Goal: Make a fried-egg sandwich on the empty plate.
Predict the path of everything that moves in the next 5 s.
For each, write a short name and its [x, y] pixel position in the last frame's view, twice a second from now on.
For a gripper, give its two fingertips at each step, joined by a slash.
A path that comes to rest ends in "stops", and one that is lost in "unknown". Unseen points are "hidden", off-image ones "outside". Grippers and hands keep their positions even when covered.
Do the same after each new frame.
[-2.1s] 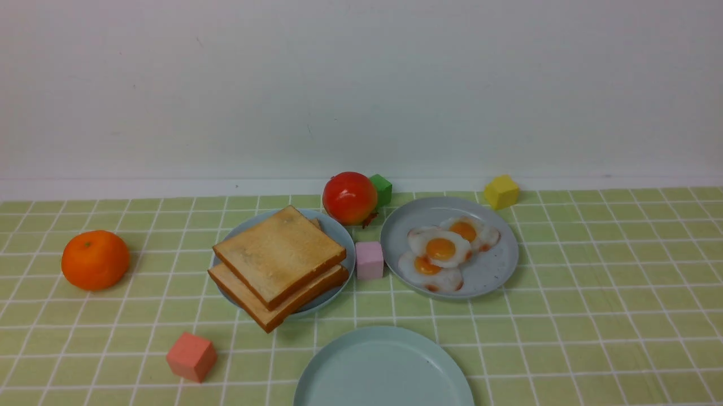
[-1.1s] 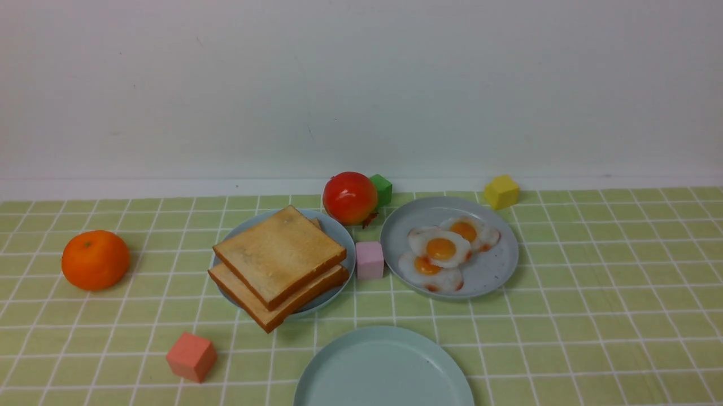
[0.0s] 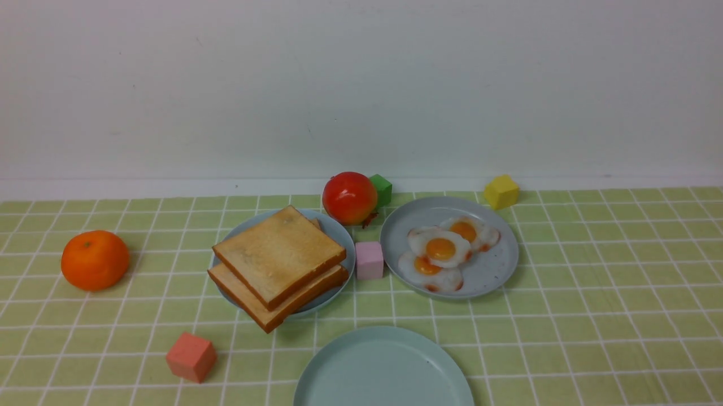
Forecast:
toast slice: [279, 255] [279, 255] [279, 255] [279, 255] [279, 255] [279, 255] [278, 229] [377, 370] [379, 382] [380, 389] [380, 389]
robot's left gripper: outside outside outside [152, 274]/[176, 261] [198, 219]/[228, 207] [214, 253]/[244, 243] [222, 219]/[230, 217] [321, 333]/[327, 335] [296, 313]/[329, 326] [339, 262]/[370, 273] [348, 272]/[348, 272]
robot's right gripper: outside outside outside [696, 315]/outside [663, 362]/[688, 365] [662, 386]/[687, 389] [663, 396]/[688, 399] [661, 376]/[687, 379] [639, 309]/[675, 316] [491, 224]/[523, 244] [454, 236]/[479, 256]

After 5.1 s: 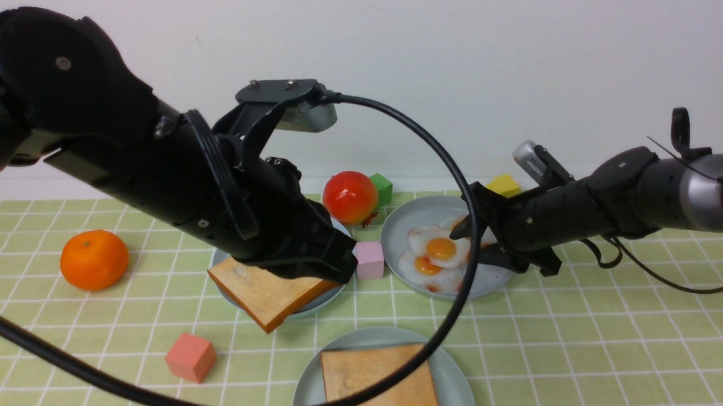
fried egg: [439, 247] [441, 243] [438, 256] [382, 371] [369, 396] [369, 396] [369, 396] [369, 396] [369, 396] [369, 396] hidden
toast slice: [277, 276] [277, 276] [277, 276] [277, 276] [277, 276] [277, 276] [277, 276] [277, 276] [287, 271] [316, 285] [359, 368]
robot's left gripper: [348, 270]/[348, 270] [348, 268]/[348, 268] [215, 282]/[215, 282] [167, 361]/[168, 361] [169, 359]/[172, 359] [230, 305]/[234, 305] [195, 278]/[205, 270] [212, 291]/[243, 253] [231, 274]/[244, 259] [289, 261]/[298, 257] [310, 341]/[322, 338]
robot's right gripper: [454, 235]/[478, 256] [455, 247]/[462, 254] [469, 208]/[474, 212] [392, 370]/[400, 372] [393, 362]/[438, 363] [570, 244]/[617, 238] [637, 372]/[637, 372] [617, 353]/[618, 353] [610, 355]/[611, 354] stops

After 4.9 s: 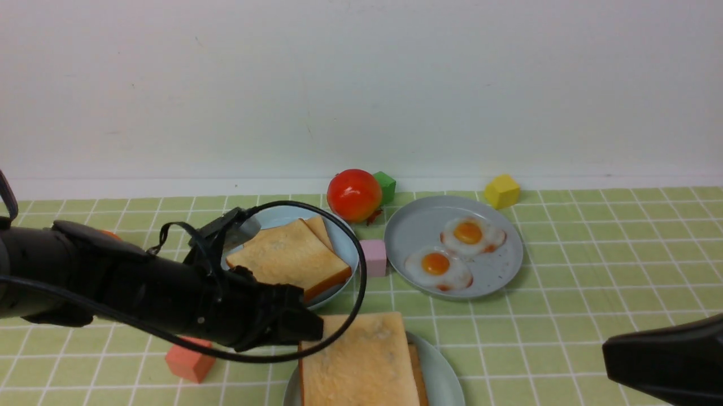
toast slice: [357, 365] [365, 378] stops
robot's left gripper: [309, 335]/[320, 332] [278, 331]/[321, 322] [124, 267]/[156, 266] [7, 384]/[7, 384] outside outside outside stops
robot's right gripper: [608, 361]/[612, 358] [609, 355]/[617, 348] outside outside outside outside outside outside outside outside outside

